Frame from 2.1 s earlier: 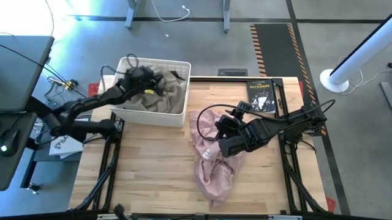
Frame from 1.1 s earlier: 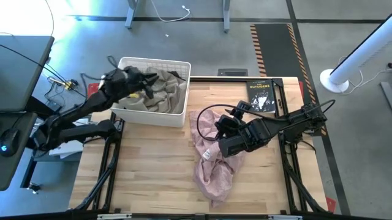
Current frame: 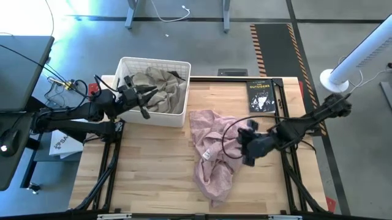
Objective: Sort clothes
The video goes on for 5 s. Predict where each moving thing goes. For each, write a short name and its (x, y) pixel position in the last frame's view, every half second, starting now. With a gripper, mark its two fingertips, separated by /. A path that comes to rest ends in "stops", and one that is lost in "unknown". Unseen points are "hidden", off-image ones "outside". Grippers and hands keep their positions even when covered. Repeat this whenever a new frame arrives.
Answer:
pink towel: (217, 153) (217, 153) (217, 152) (199, 132) (181, 112) (162, 78) (158, 76) (158, 85) stops
robot's left gripper: (157, 87)/(158, 89) (158, 88)/(159, 91) (158, 89)/(159, 91) (155, 86)/(157, 88) (140, 78)/(142, 80) (127, 78)/(128, 80) (119, 80)/(120, 82) (123, 77)/(124, 79) (145, 82)/(146, 84) (148, 85)/(149, 86) (149, 95)/(149, 95)
robot's right gripper: (234, 148)/(235, 141) (222, 158)/(221, 146) (217, 156)/(217, 142) (215, 149)/(215, 145) (187, 117)/(188, 115) (184, 34)/(185, 32) (156, 56)/(157, 56) (160, 86)/(161, 85) (165, 83)/(168, 73) (193, 99)/(197, 89) (192, 92)/(198, 84)

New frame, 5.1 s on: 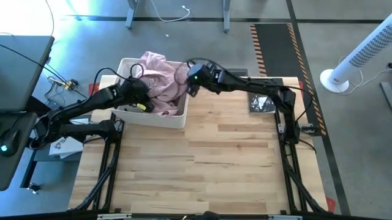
pink towel: (159, 84) (159, 85) (159, 86) (160, 87) (160, 88) (159, 89) (158, 91) stops
grey garment: (153, 94) (154, 96) (154, 96) (154, 96) (154, 97) (153, 99) (153, 100) stops
robot's left gripper: (151, 97)/(151, 97) (150, 93)/(150, 93) (146, 82)/(146, 82) (160, 78)/(160, 78) (162, 94)/(162, 94) (156, 82)/(156, 82) (161, 71)/(161, 71) (160, 89)/(160, 89) (153, 70)/(153, 71) (167, 80)/(167, 80) (169, 90)/(169, 90)
robot's right gripper: (189, 82)/(195, 74) (162, 84)/(167, 75) (167, 98)/(171, 90) (190, 101)/(193, 89) (205, 116)/(209, 106) (212, 114)/(216, 103) (215, 112)/(220, 101) stops

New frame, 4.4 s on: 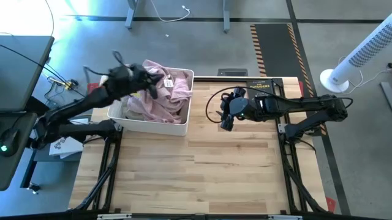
robot's left gripper: (163, 74)/(163, 74) (168, 92)/(168, 92) (167, 73)/(167, 73) (182, 100)/(182, 100) (182, 92)/(182, 92) (157, 74)/(157, 74) (157, 92)/(157, 92) (156, 79)/(156, 79) (140, 97)/(140, 97) (152, 121)/(152, 121) (163, 134)/(163, 134)
robot's right gripper: (215, 112)/(219, 101) (215, 112)/(219, 101) (215, 112)/(219, 101) (215, 112)/(219, 101) (215, 112)/(219, 101) (215, 112)/(219, 101) (215, 112)/(219, 101) (216, 112)/(220, 101) (232, 107)/(237, 96) (246, 108)/(249, 97) (246, 109)/(248, 98)

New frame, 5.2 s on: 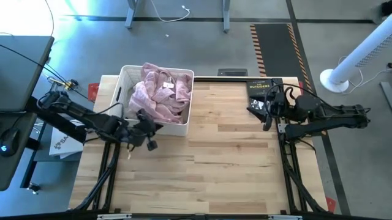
pink towel: (160, 95) (157, 89) (156, 86) (156, 86) (156, 87) (156, 88) (156, 89) (157, 90) (157, 88) (156, 84) (156, 81)
white plastic basket: (153, 100) (150, 95) (149, 93) (149, 93) (149, 94) (150, 95) (151, 96) (151, 96) (150, 95) (149, 91) (148, 89)
grey garment: (153, 103) (150, 97) (149, 95) (149, 95) (150, 96) (151, 97) (151, 98) (151, 99) (151, 97) (150, 94) (149, 91)
robot's left gripper: (163, 126)/(163, 126) (161, 118)/(161, 118) (155, 129)/(155, 129) (168, 119)/(168, 119) (153, 119)/(153, 119) (155, 126)/(155, 126) (155, 127)/(155, 127) (154, 132)/(154, 132) (158, 149)/(158, 149) (161, 140)/(161, 140) (156, 131)/(156, 131)
robot's right gripper: (246, 108)/(248, 97) (246, 108)/(249, 96) (252, 110)/(253, 100) (249, 110)/(249, 109) (247, 121)/(247, 121) (253, 123)/(253, 123) (250, 125)/(250, 125) (249, 123)/(249, 123) stops

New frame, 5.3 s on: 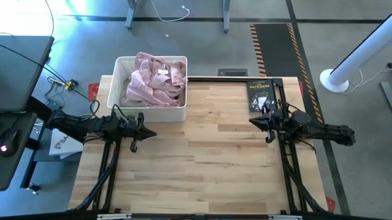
robot's left gripper: (156, 135)/(156, 135) (154, 127)/(154, 127) (155, 124)/(155, 124) (155, 124)/(155, 124) (155, 125)/(155, 125) (154, 127)/(154, 127) stops
robot's right gripper: (248, 121)/(248, 121) (247, 122)/(247, 122) (246, 126)/(246, 126) (246, 124)/(246, 124) (244, 124)/(244, 124) (244, 124)/(244, 124) (246, 127)/(246, 127) (246, 131)/(246, 131) stops

